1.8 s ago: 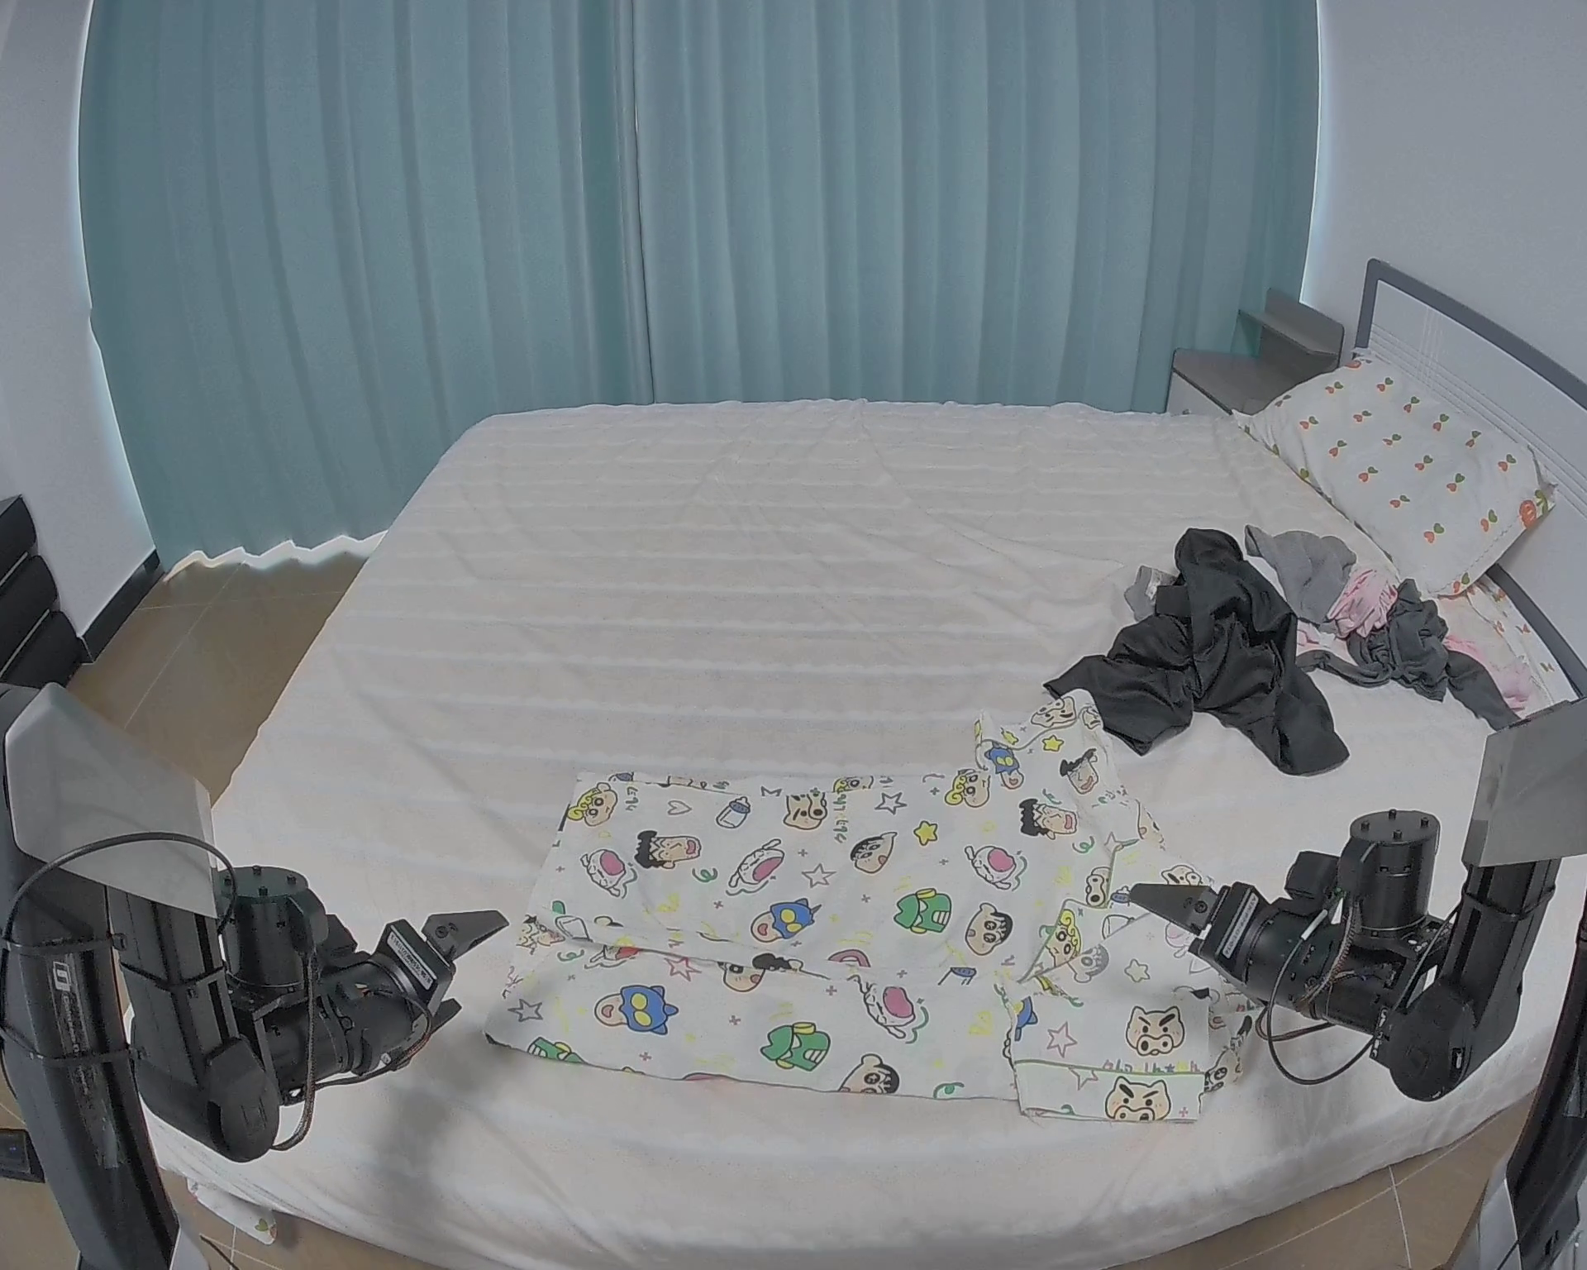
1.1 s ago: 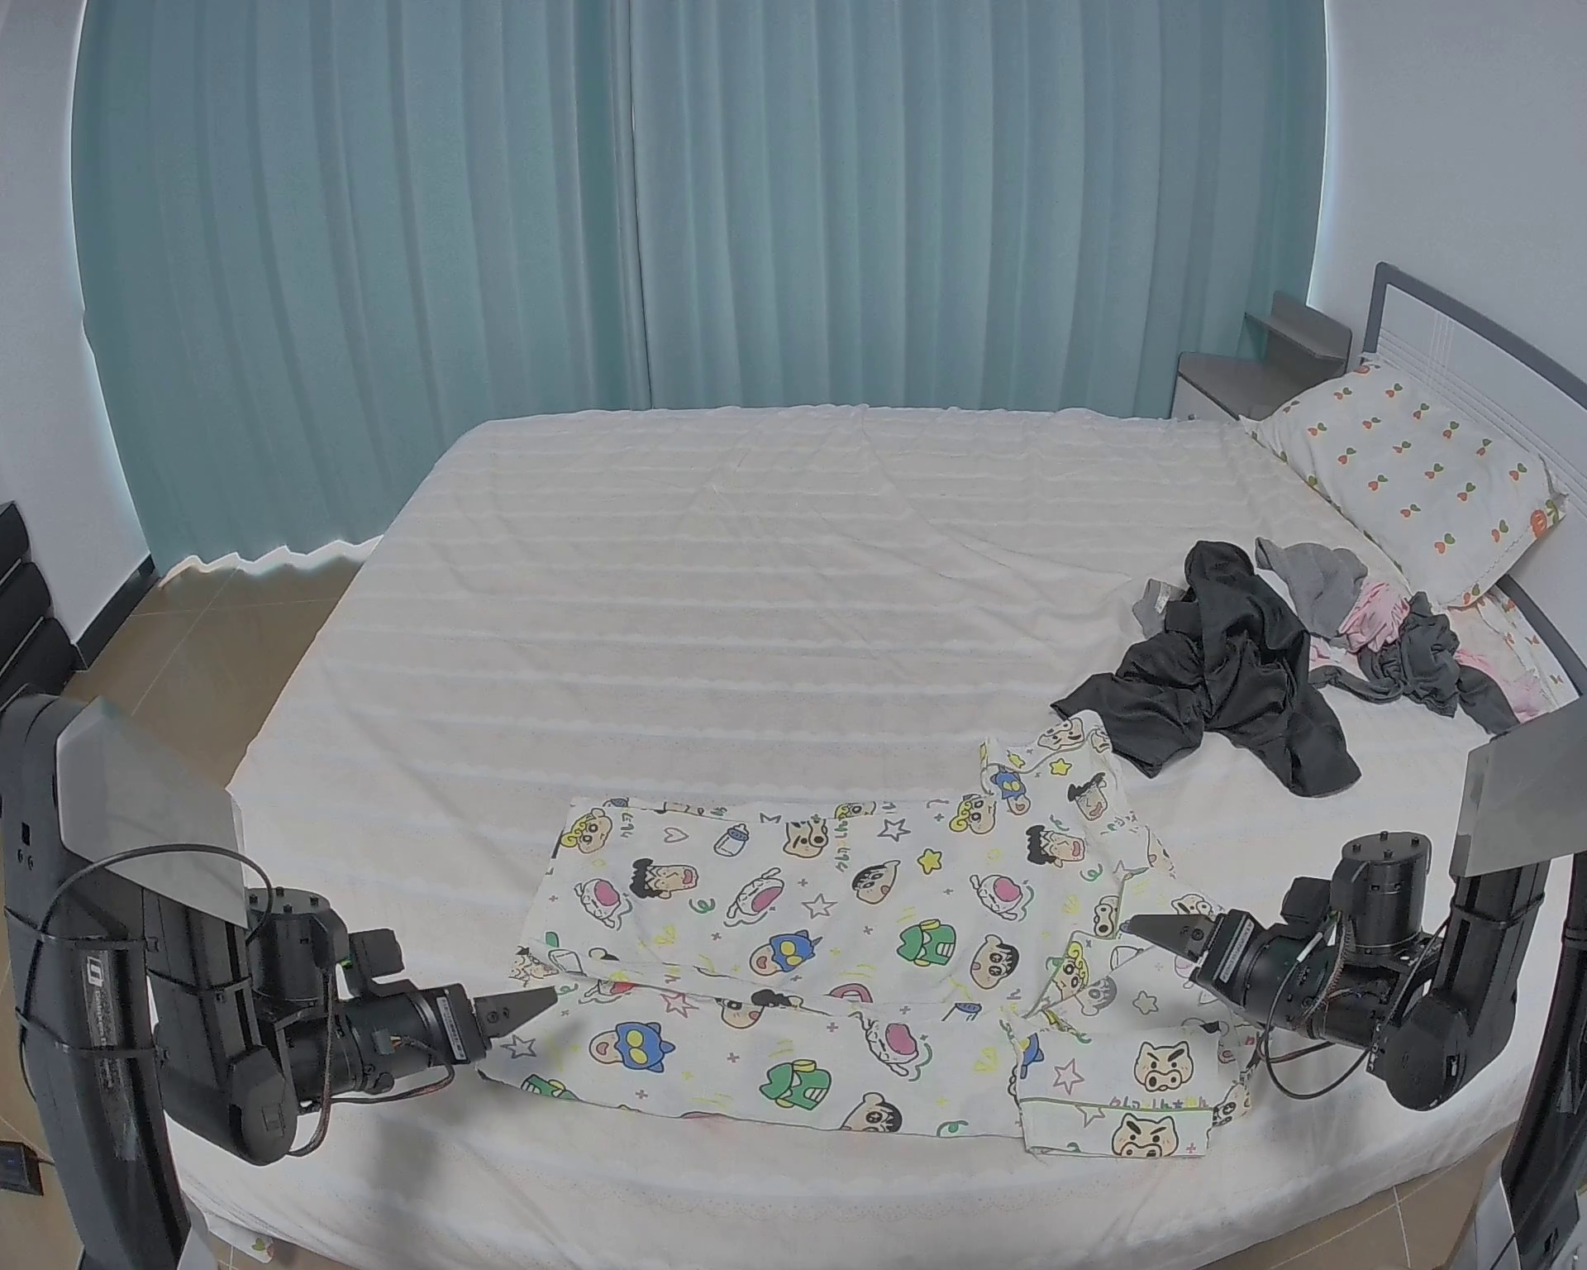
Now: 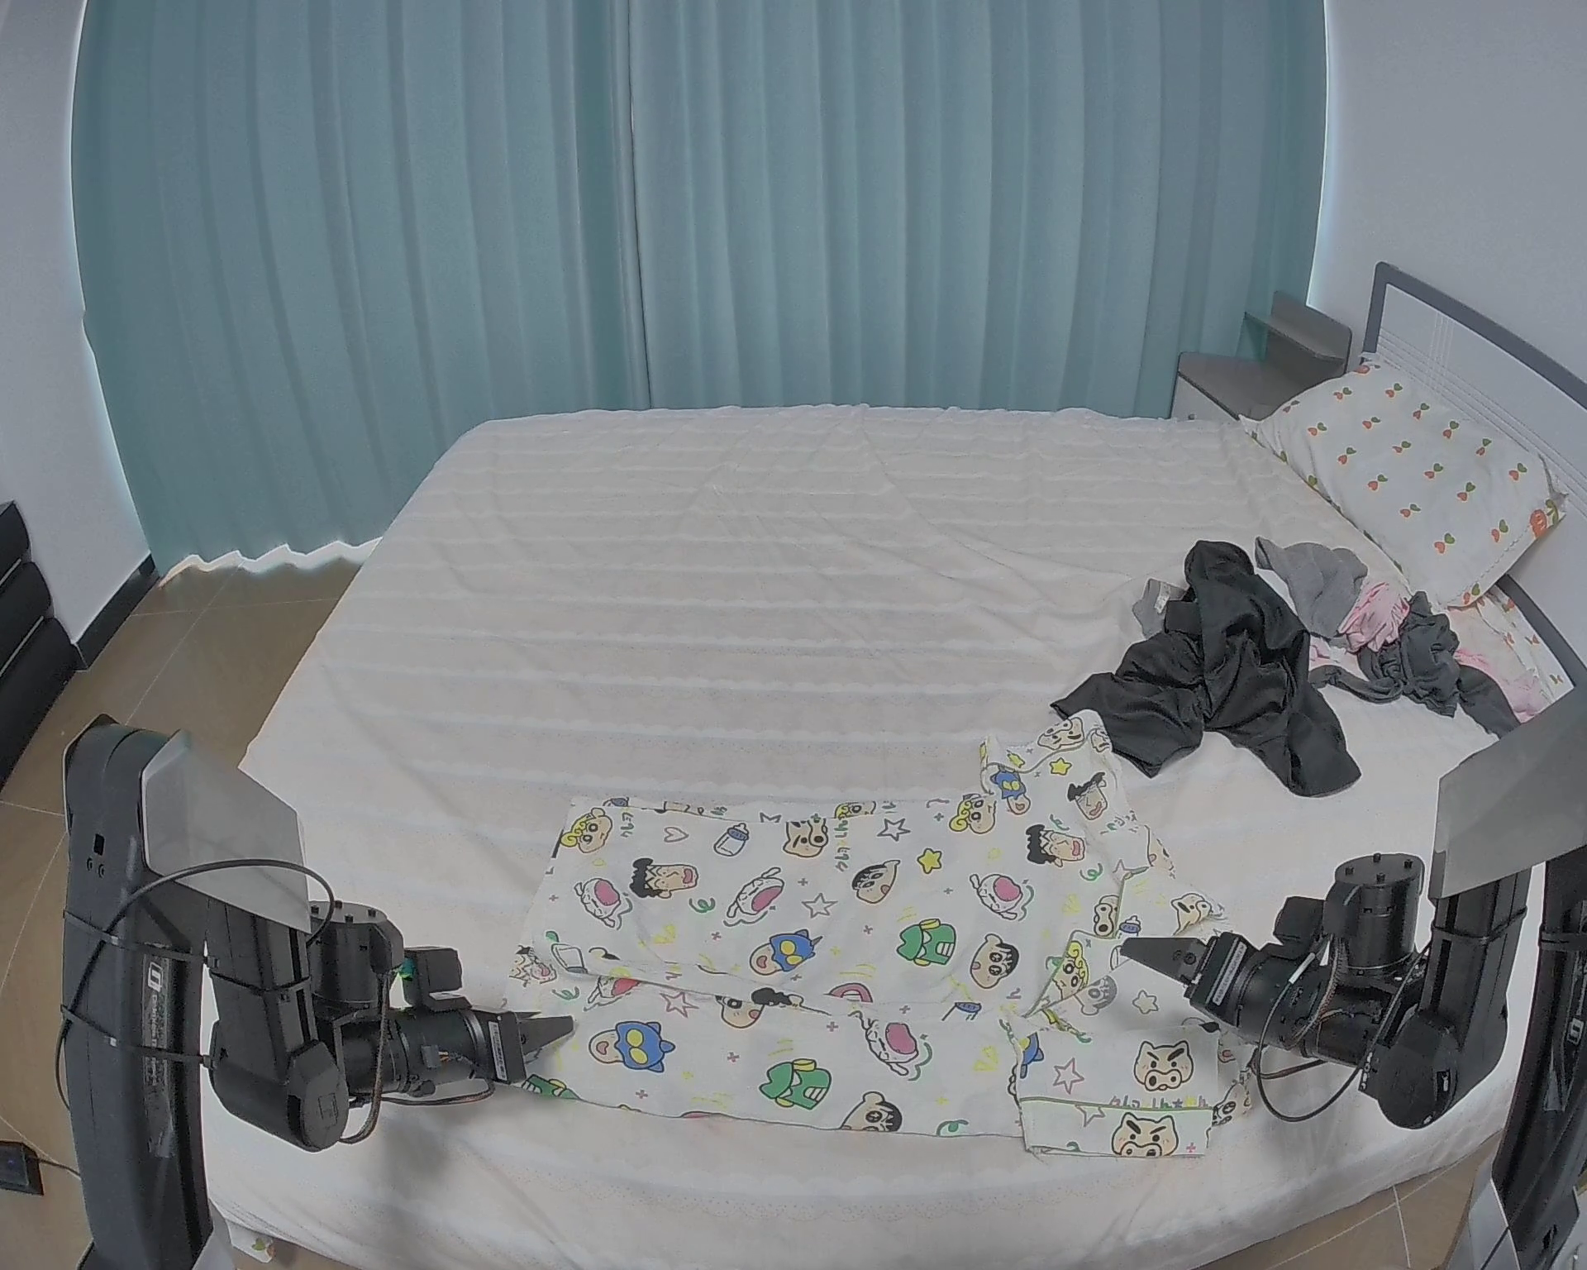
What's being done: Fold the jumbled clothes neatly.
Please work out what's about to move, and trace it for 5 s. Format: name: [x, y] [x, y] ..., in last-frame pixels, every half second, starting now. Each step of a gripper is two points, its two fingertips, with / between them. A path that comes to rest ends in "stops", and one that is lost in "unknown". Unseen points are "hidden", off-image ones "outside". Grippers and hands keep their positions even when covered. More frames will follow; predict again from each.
robot's left gripper: [545, 1023]/[562, 1025] [531, 1043]/[535, 1043] [511, 1067]/[515, 1067] [495, 1080]/[499, 1081] [493, 1082]/[496, 1083] [490, 1077]/[500, 1078] [460, 1069]/[533, 1057] [447, 1072]/[509, 1049] stops
robot's right gripper: [1127, 946]/[1189, 989] [1122, 950]/[1185, 992] [1121, 954]/[1184, 995] [1120, 955]/[1183, 996] [1122, 957]/[1188, 994] [1149, 999]/[1225, 1010] [1156, 1030]/[1223, 1030] [1158, 1049]/[1199, 1043] [1184, 1038]/[1186, 1038] [1198, 998]/[1200, 998] [1198, 977]/[1200, 977]

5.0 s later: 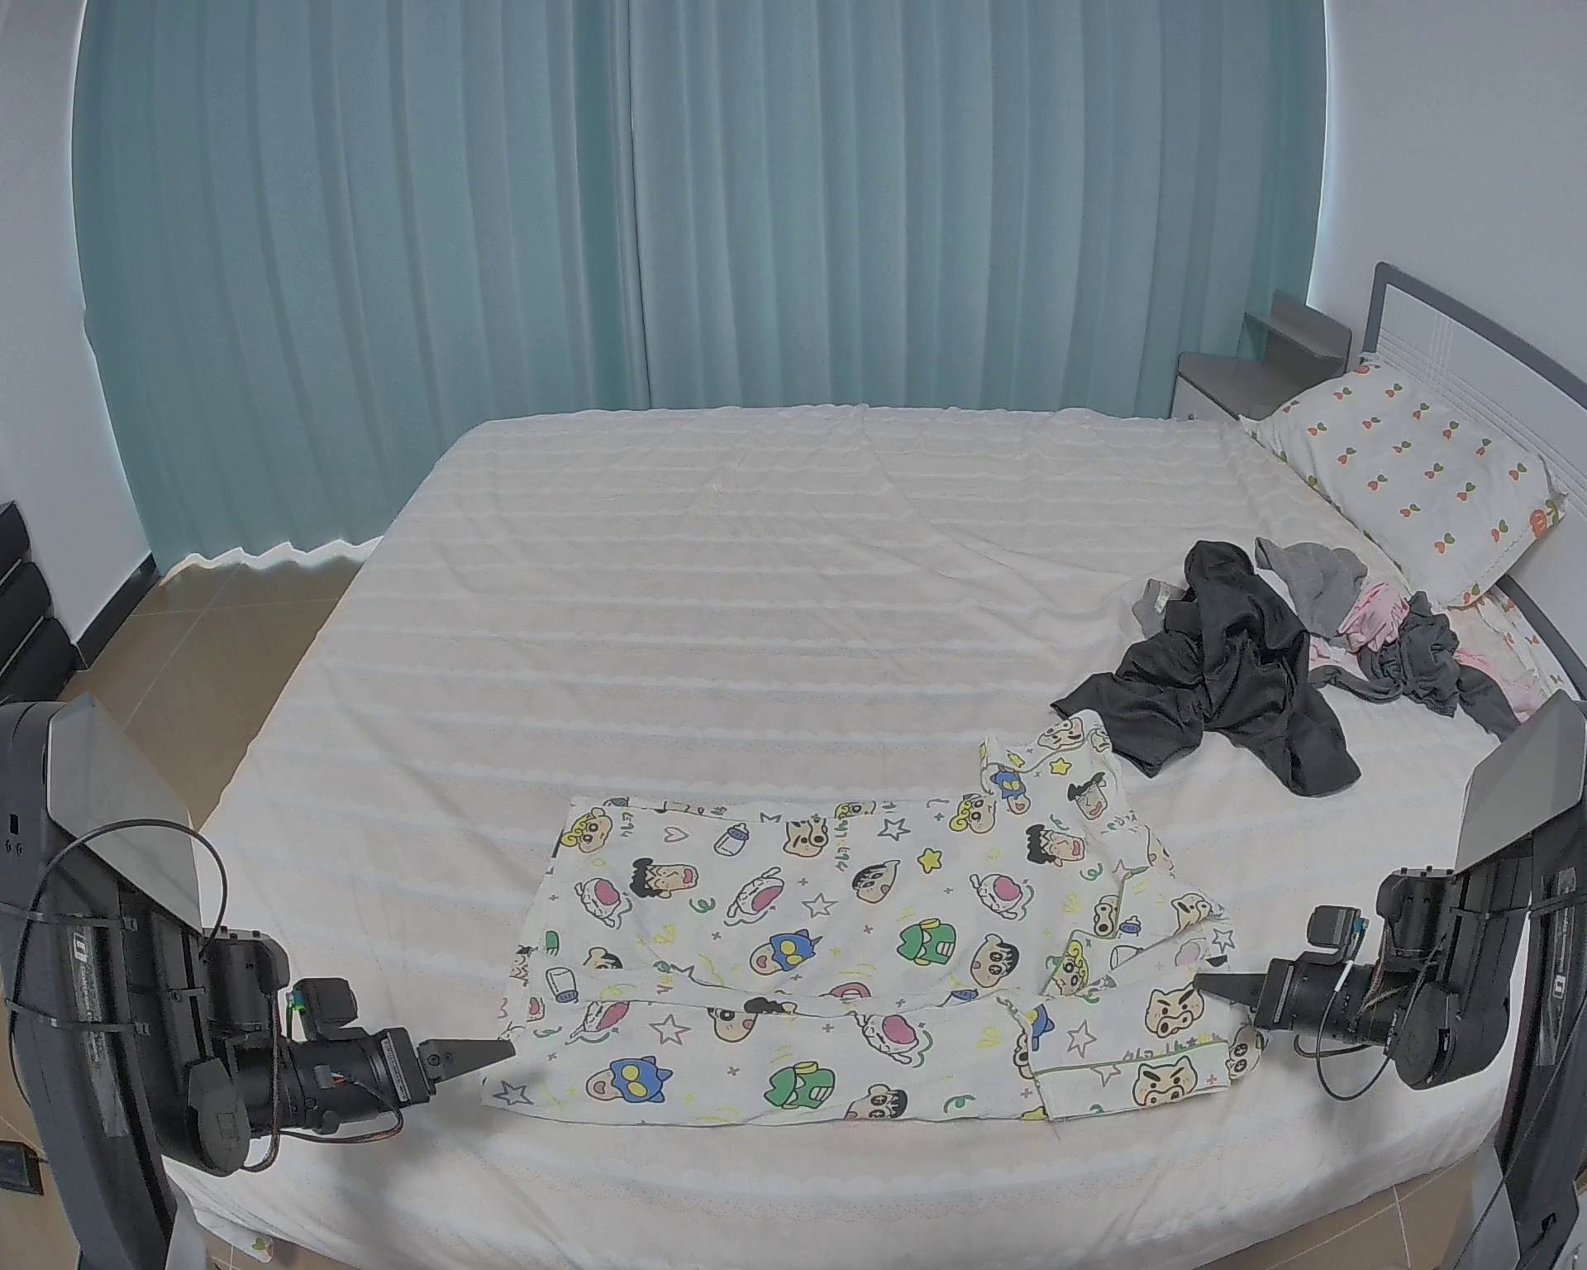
white cartoon-print shirt: [898, 955] [895, 957] [896, 970] [897, 982] stops
robot's left gripper: [446, 1073]/[507, 1051] [445, 1070]/[507, 1048] [450, 1067]/[511, 1042] [450, 1065]/[512, 1042] [447, 1047]/[511, 1024] [490, 907]/[565, 879] [540, 843]/[622, 825] [551, 851]/[633, 838] [587, 851]/[605, 848] [582, 824]/[586, 823] [573, 808]/[576, 807]
robot's right gripper: [1198, 977]/[1200, 977] [1175, 969]/[1218, 975] [1188, 940]/[1234, 960] [1189, 938]/[1234, 957] [1189, 940]/[1235, 959] [1187, 946]/[1233, 966] [1181, 958]/[1231, 977] stops

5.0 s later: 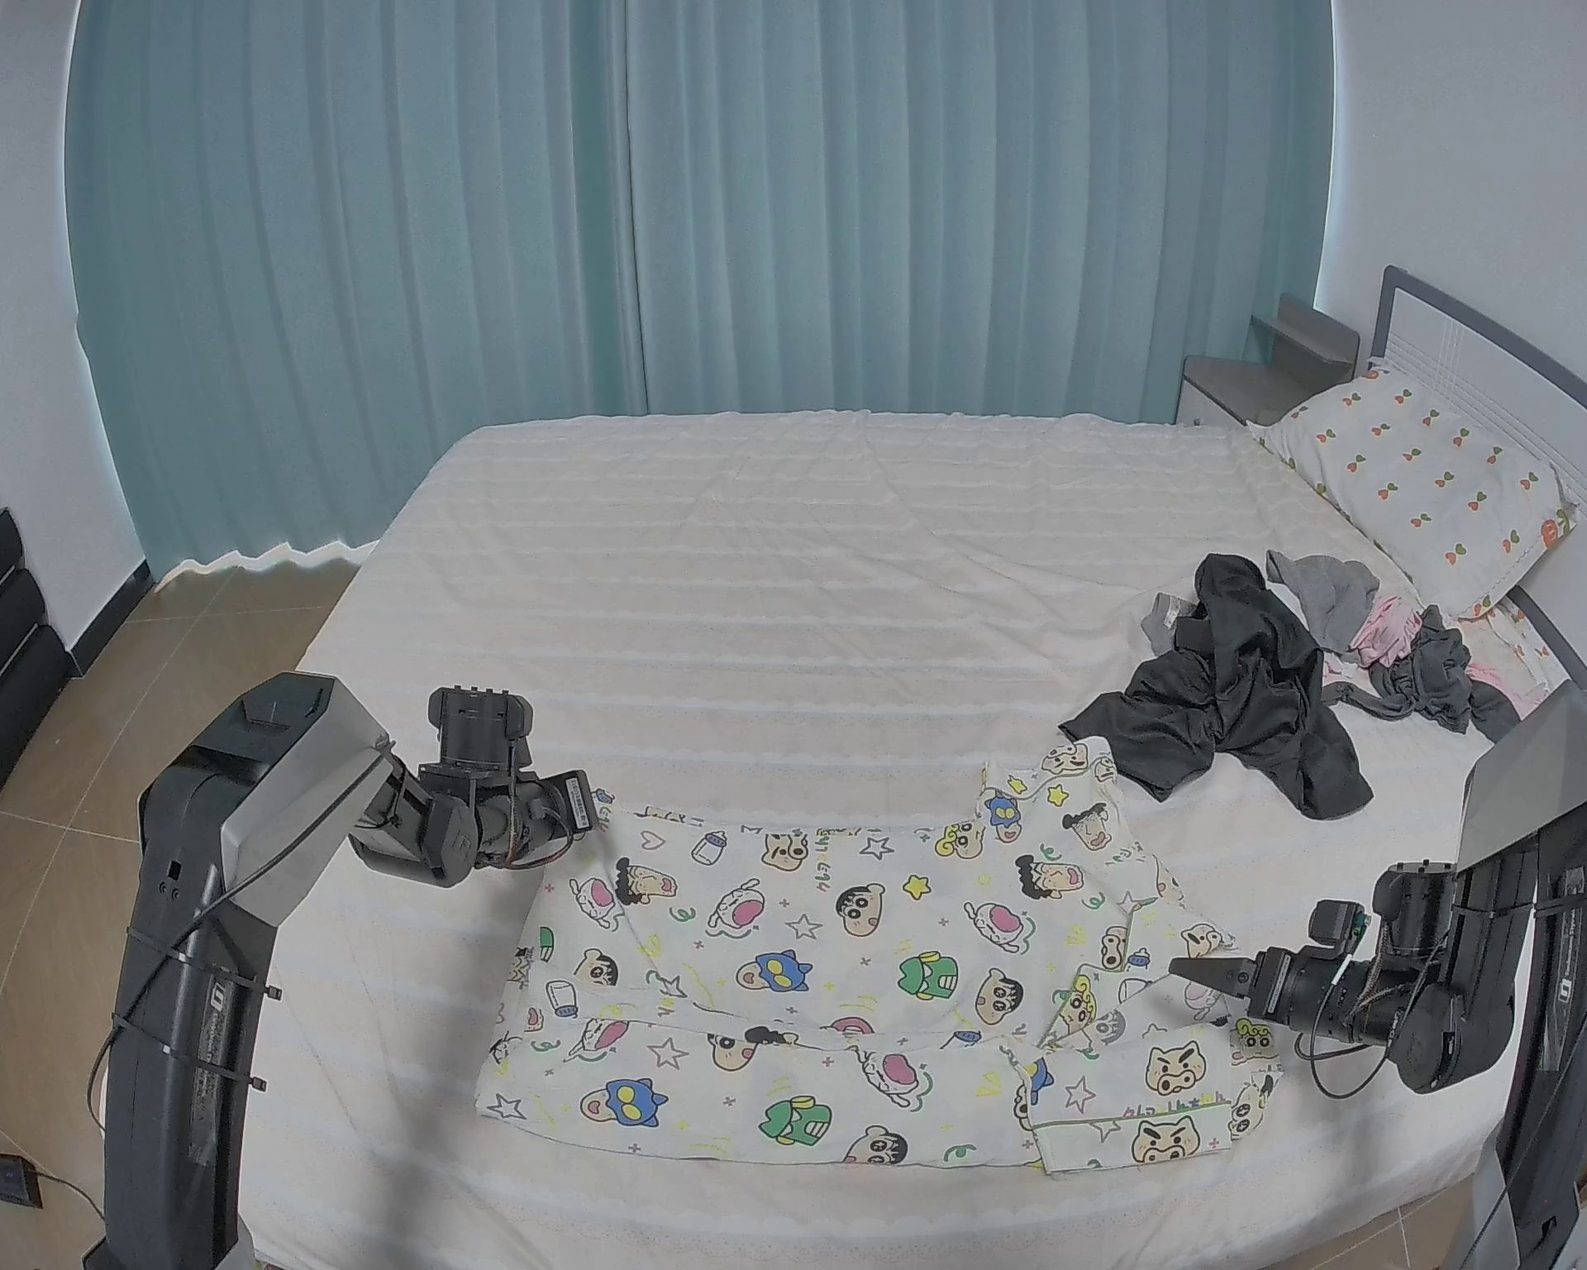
robot's left gripper: [573, 808]/[576, 807] [532, 830]/[617, 808] [550, 858]/[629, 844] [583, 841]/[587, 840] [579, 827]/[584, 826] [586, 811]/[591, 810] [587, 813]/[592, 811] [580, 812]/[584, 811] [568, 813]/[572, 811] [561, 816]/[566, 815] [560, 853]/[564, 852]
robot's right gripper: [1174, 963]/[1225, 980] [1174, 964]/[1226, 980] [1174, 964]/[1225, 980] [1188, 885]/[1247, 912] [1114, 778]/[1179, 810] [1049, 788]/[1120, 817] [1074, 807]/[1077, 809] [1091, 795]/[1094, 796] [1113, 781]/[1115, 782] [1126, 804]/[1128, 806] [1144, 881]/[1146, 882]

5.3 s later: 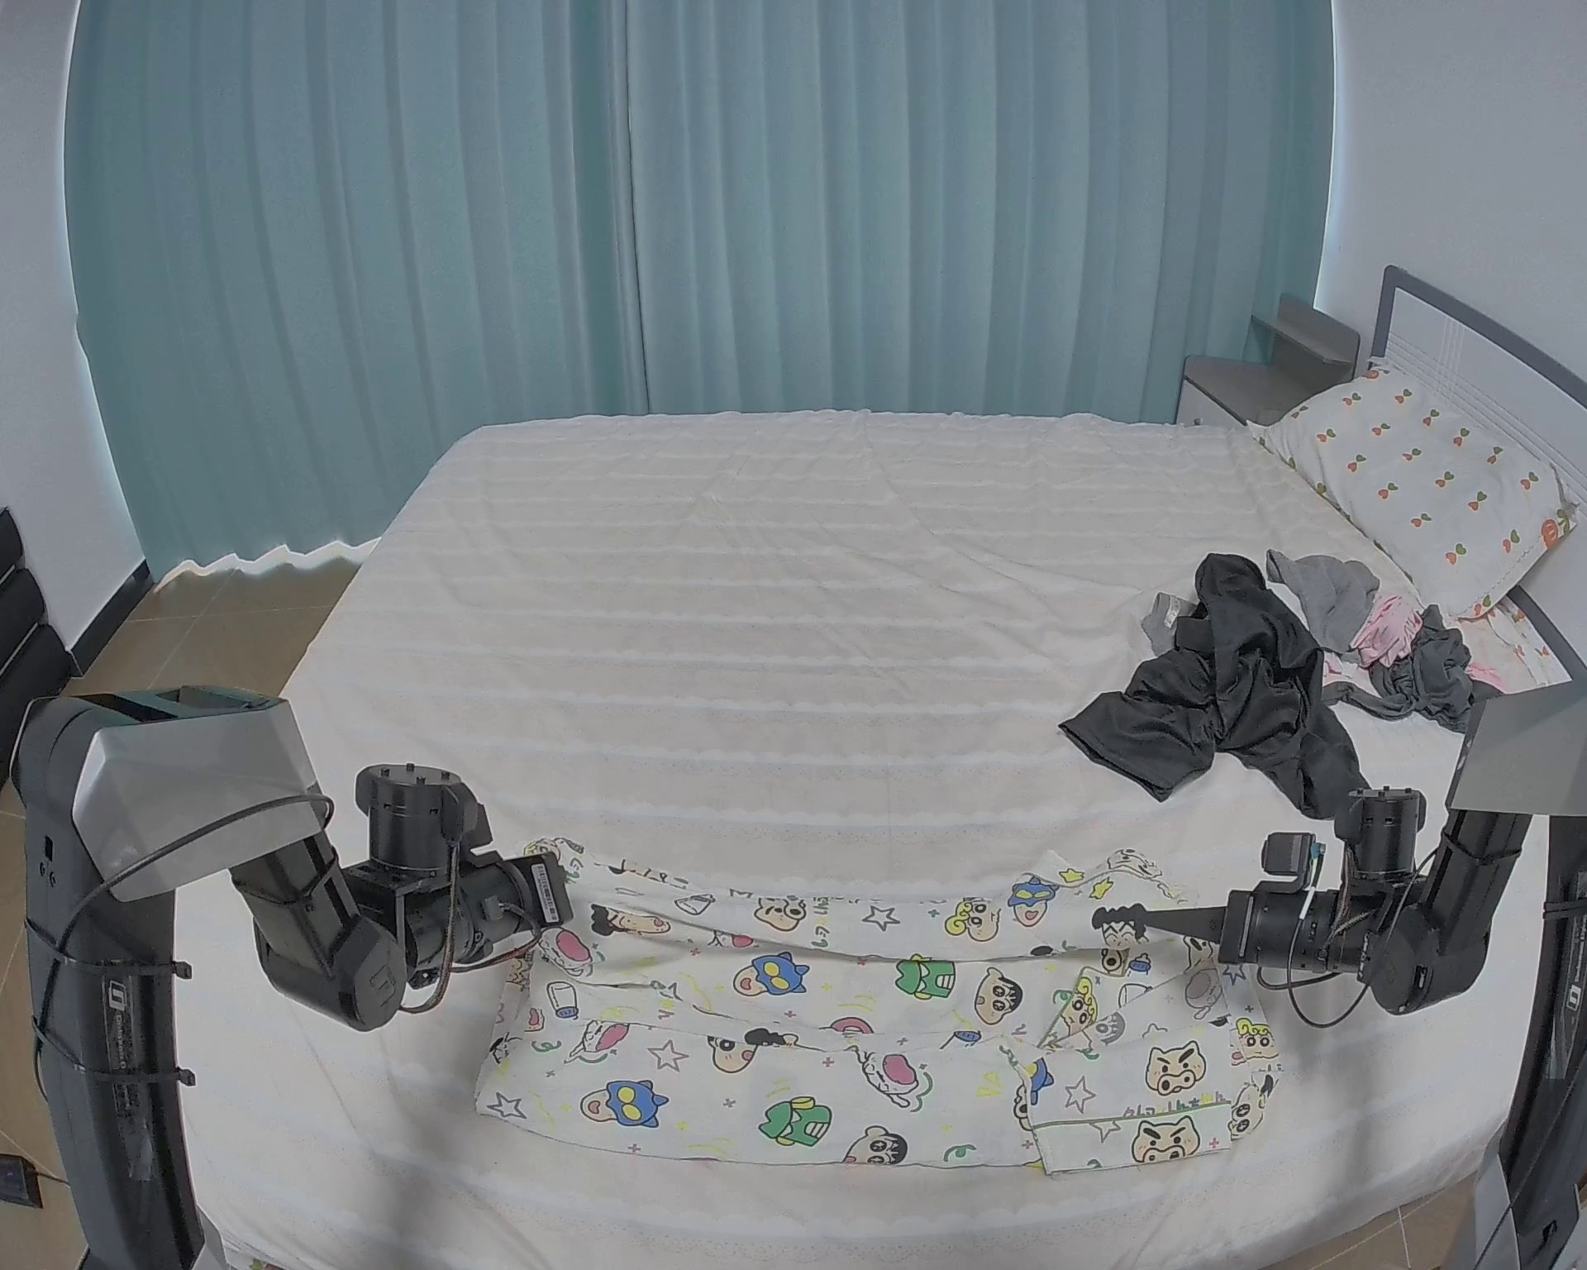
white cartoon-print shirt: [880, 1017] [880, 1023] [880, 1025] [880, 1033] [880, 1046] stops
robot's left gripper: [551, 878]/[556, 877] [544, 910]/[549, 909] [543, 914]/[548, 914] [540, 914]/[544, 913] [533, 944]/[537, 944] [525, 981]/[553, 982] [474, 982]/[559, 957] [441, 966]/[473, 883] [422, 961]/[449, 875] stops
robot's right gripper: [1150, 920]/[1152, 920] [1141, 917]/[1149, 917] [1066, 917]/[1116, 912] [1120, 913]/[1122, 913] [1137, 991]/[1139, 991] [1137, 1027]/[1144, 1024] [1163, 1020]/[1217, 1001] [1169, 924]/[1210, 935] [1092, 960]/[1132, 975] [1112, 952]/[1154, 978] [1118, 927]/[1160, 952]

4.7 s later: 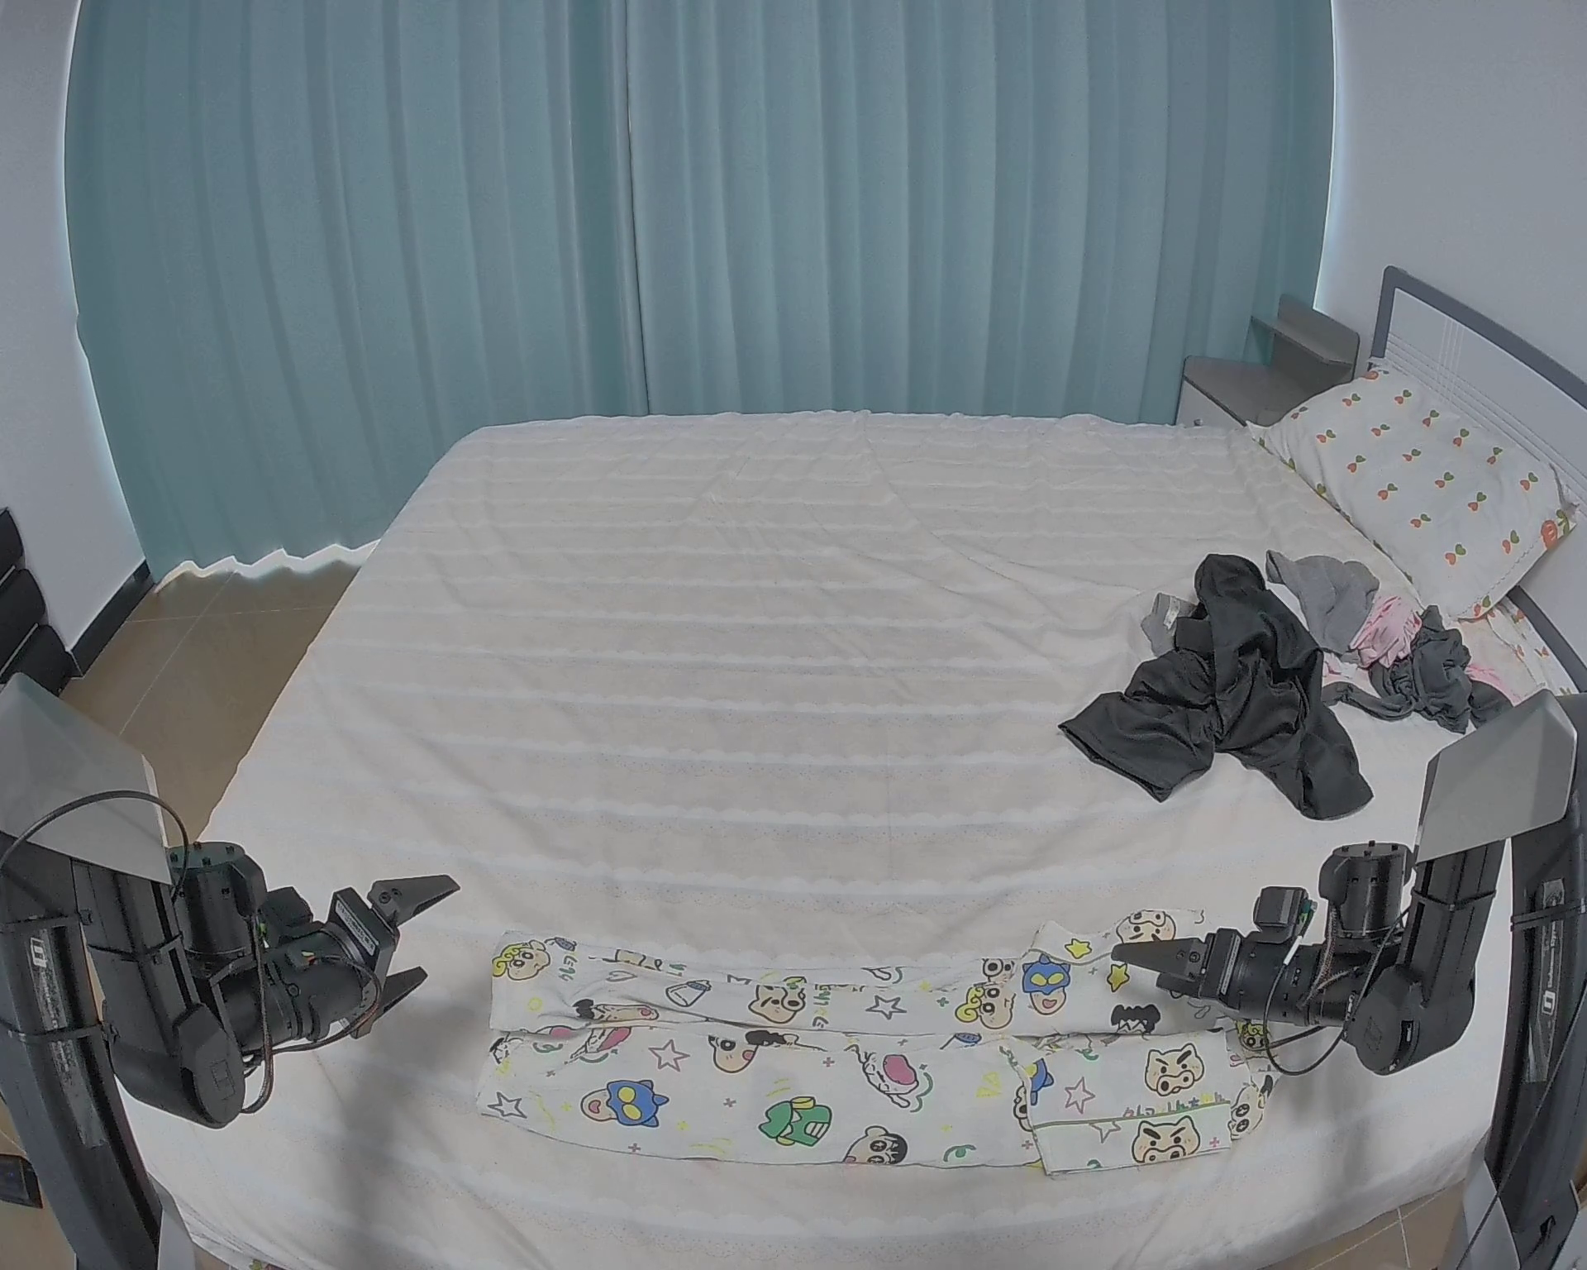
robot's left gripper: [421, 971]/[451, 887] [421, 970]/[452, 887] [420, 970]/[454, 890] [422, 973]/[457, 893] [425, 974]/[465, 900] [479, 968]/[549, 931] [522, 950]/[579, 931] [541, 922]/[544, 920] [544, 871]/[547, 870] [547, 799]/[551, 798] [548, 867]/[552, 867]
robot's right gripper: [1117, 948]/[1161, 976] [1077, 912]/[1122, 931] [1036, 934]/[1103, 957] [1056, 900]/[1116, 928] [1080, 919]/[1142, 951] [1097, 869]/[1150, 903] [1093, 882]/[1146, 914] [1090, 892]/[1144, 924] [1079, 919]/[1136, 948] stops

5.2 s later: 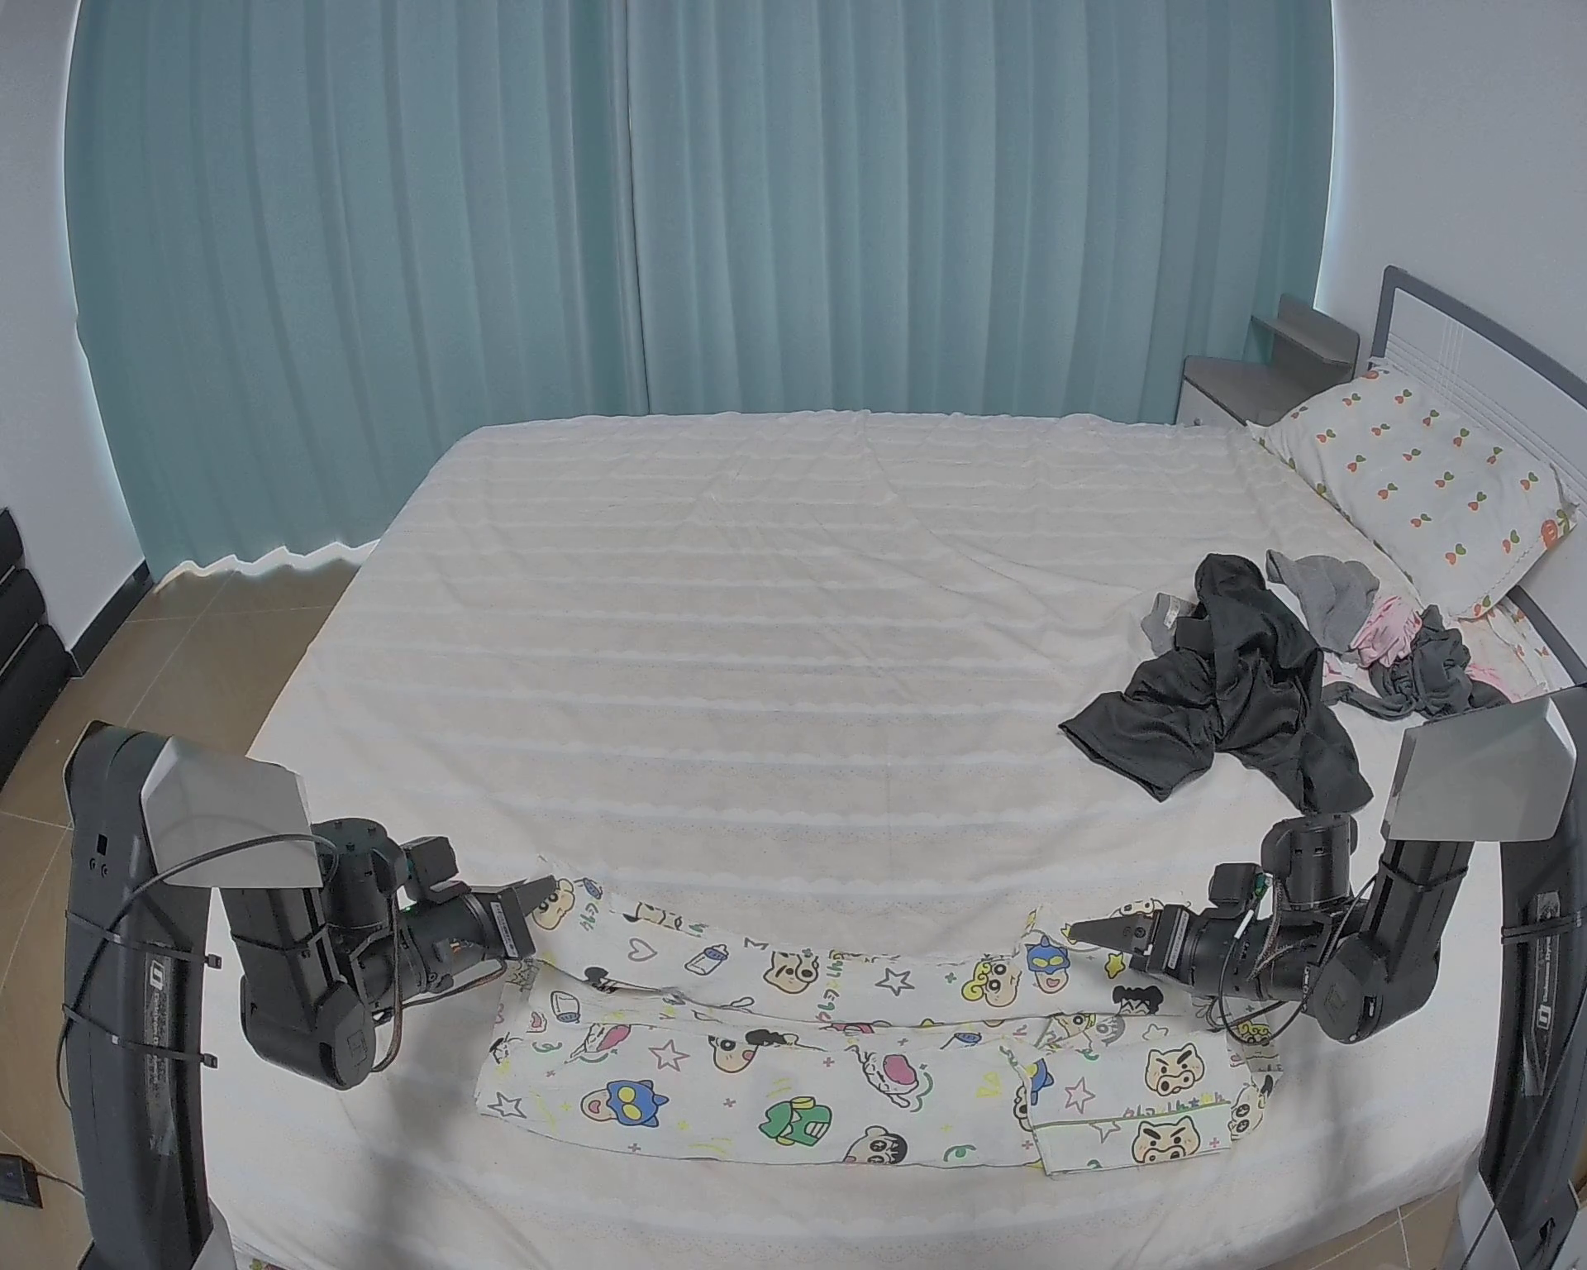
robot's left gripper: [543, 886]/[546, 886] [511, 946]/[514, 946] [477, 959]/[552, 955] [491, 941]/[556, 897] [496, 957]/[573, 896] [500, 919]/[587, 859] [511, 935]/[584, 896] [541, 916]/[545, 914] [551, 827]/[554, 825] [551, 812]/[553, 810] [519, 907]/[522, 905]

